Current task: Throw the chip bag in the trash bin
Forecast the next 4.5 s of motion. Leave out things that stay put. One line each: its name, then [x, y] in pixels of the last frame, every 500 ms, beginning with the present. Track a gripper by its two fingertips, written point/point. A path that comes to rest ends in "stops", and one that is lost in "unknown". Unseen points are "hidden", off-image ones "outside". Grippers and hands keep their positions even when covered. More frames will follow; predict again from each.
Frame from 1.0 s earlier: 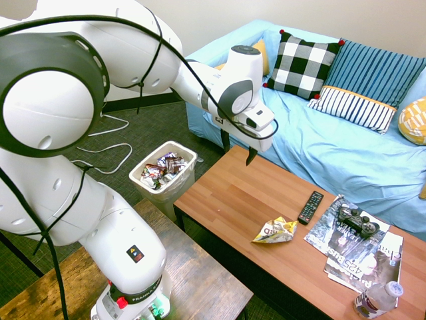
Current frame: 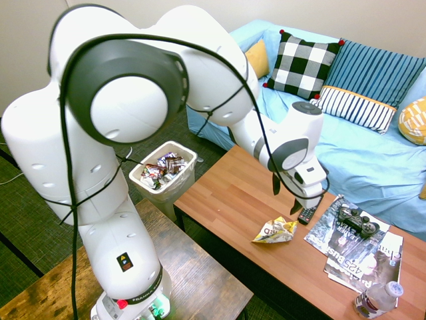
yellow and white chip bag: [276, 231] [276, 231] [277, 232] [278, 233] [279, 234] [274, 217] [246, 176] [206, 133] [191, 139] [175, 145]
gripper: [293, 214]/[279, 195] [288, 241]/[276, 222] [282, 247]/[272, 229] [283, 248]/[274, 230] [281, 243]/[276, 233] [282, 229]/[281, 226] [258, 173]/[258, 173] [207, 126]/[207, 126] [177, 129]/[177, 129] [170, 141]/[170, 141]

